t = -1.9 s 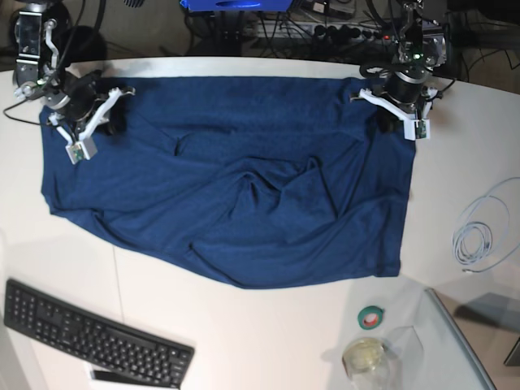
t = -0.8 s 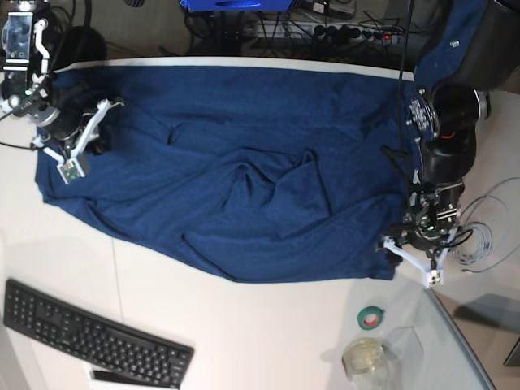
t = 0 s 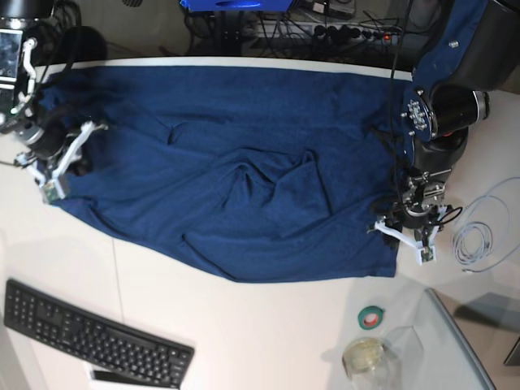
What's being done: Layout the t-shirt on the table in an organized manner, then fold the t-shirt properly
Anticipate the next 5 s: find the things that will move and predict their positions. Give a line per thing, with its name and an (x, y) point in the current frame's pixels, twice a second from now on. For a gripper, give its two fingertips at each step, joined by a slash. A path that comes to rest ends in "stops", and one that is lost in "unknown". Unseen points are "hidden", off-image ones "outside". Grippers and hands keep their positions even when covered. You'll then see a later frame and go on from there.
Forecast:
dark blue t-shirt: (233, 163) (233, 163) (232, 165) (232, 166) (231, 162) (230, 157) (230, 148) (230, 142) (227, 136) stops
robot's left gripper: (412, 236)/(390, 241) (398, 244)/(397, 244) (392, 262)/(391, 262) (391, 257)/(390, 257) (401, 250)/(400, 251) (406, 243)/(405, 243) (414, 212)/(413, 212) (419, 206)/(418, 206) (413, 188)/(412, 188) (413, 181)/(412, 181) (392, 157)/(391, 157)
robot's right gripper: (88, 175)/(83, 177) (84, 232)/(62, 240) (120, 238)/(96, 247) (110, 239)/(108, 239) (116, 234)/(115, 235) (98, 225)/(97, 226) (100, 199)/(99, 200) (93, 199)/(92, 199) (101, 175)/(99, 176) (101, 161)/(100, 162) (101, 155)/(100, 155)

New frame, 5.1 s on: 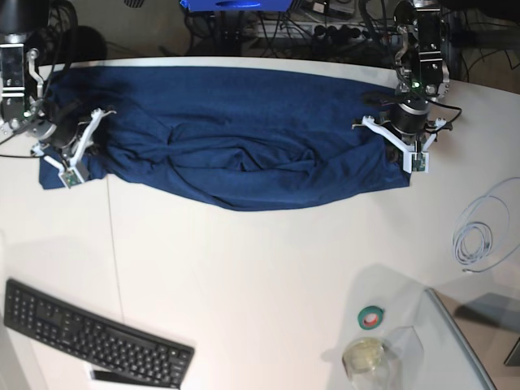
robot's left gripper: (392, 157)/(391, 157) (401, 148)/(384, 148) (426, 184)/(395, 186) (418, 177)/(388, 180) (396, 179)/(388, 179) (403, 191)/(402, 191) (407, 203)/(406, 203) (404, 180)/(403, 180) (405, 148)/(404, 147) (406, 121)/(405, 120) (419, 128)/(418, 128)

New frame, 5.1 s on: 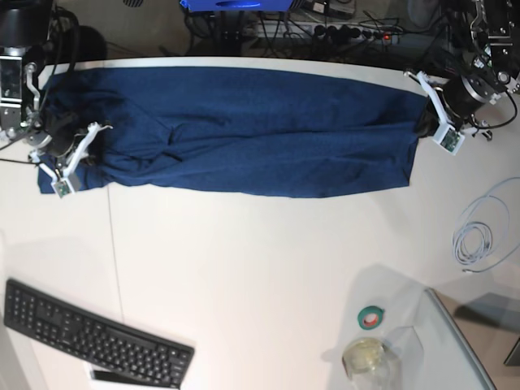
robot's left gripper: (419, 132)/(418, 132) (435, 151)/(434, 150) (413, 144)/(412, 143) (402, 137)/(402, 136) (405, 133)/(405, 132) (405, 132)/(404, 132) (407, 133)/(406, 132) (407, 133)/(406, 132) (410, 144)/(409, 144) (413, 159)/(412, 158) (373, 160)/(372, 159)
robot's right gripper: (98, 163)/(96, 164) (97, 162)/(96, 162) (97, 164)/(96, 165) (88, 162)/(87, 163) (95, 150)/(86, 152) (136, 166)/(110, 179) (132, 165)/(121, 170) (126, 156)/(125, 156) (128, 141)/(127, 141) (101, 161)/(100, 162) (73, 188)/(72, 188)

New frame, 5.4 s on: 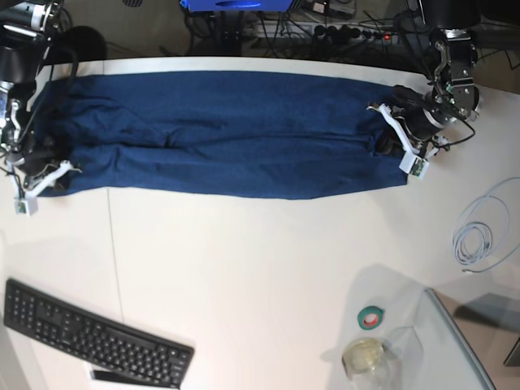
robot's left gripper: (380, 150)/(379, 149) (385, 165)/(384, 164) (362, 160)/(361, 160) (383, 149)/(382, 149) (388, 148)/(388, 147) (397, 133)/(396, 132) (414, 134)/(413, 133) (426, 131)/(403, 119) (480, 163)/(441, 156) (461, 155)/(431, 157) (418, 144)/(391, 147)
robot's right gripper: (61, 189)/(60, 189) (55, 194)/(54, 194) (148, 183)/(146, 183) (176, 152)/(175, 153) (173, 164)/(171, 165) (151, 170)/(149, 170) (154, 170)/(152, 171) (144, 172)/(143, 173) (49, 190)/(48, 190) (59, 169)/(58, 169) (64, 166)/(63, 166)

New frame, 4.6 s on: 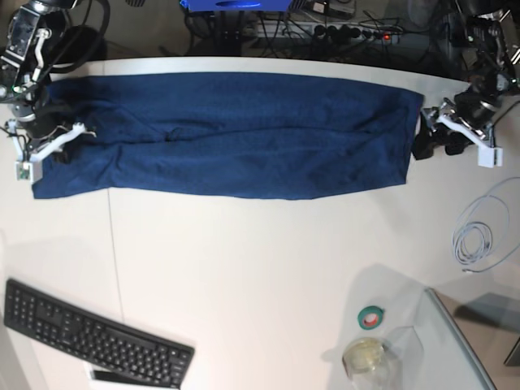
dark blue t-shirt: (223, 134) (223, 134) (223, 134) (247, 136) (253, 137) (233, 136) stops
robot's left gripper: (446, 152)/(418, 155) (413, 146)/(386, 149) (401, 142)/(399, 142) (452, 162)/(450, 162) (400, 162)/(398, 161) (301, 167)/(299, 166) (289, 151)/(287, 151) (281, 162)/(279, 161) (255, 138)/(226, 119) (303, 156)/(303, 156) (280, 130)/(280, 130)

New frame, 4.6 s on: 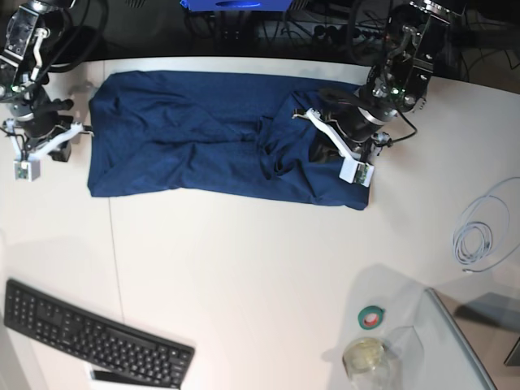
dark blue t-shirt: (230, 136) (230, 136) (230, 136) (230, 136) (230, 136) (224, 140) stops
robot's left gripper: (310, 156)/(310, 156) (270, 126)/(270, 125) (244, 120)/(244, 120) (304, 164)/(304, 164) (283, 183)/(283, 183) (245, 212)/(245, 212) (452, 148)/(452, 148) (460, 132)/(459, 132) (440, 129)/(440, 129) (441, 127)/(441, 127) (442, 123)/(442, 123)
robot's right gripper: (63, 164)/(62, 164) (63, 168)/(62, 168) (63, 168)/(62, 168) (64, 170)/(63, 170) (64, 170)/(62, 170) (84, 164)/(83, 164) (241, 123)/(218, 138) (264, 105)/(242, 121) (253, 117)/(248, 120) (255, 110)/(254, 111) (273, 84)/(272, 84)

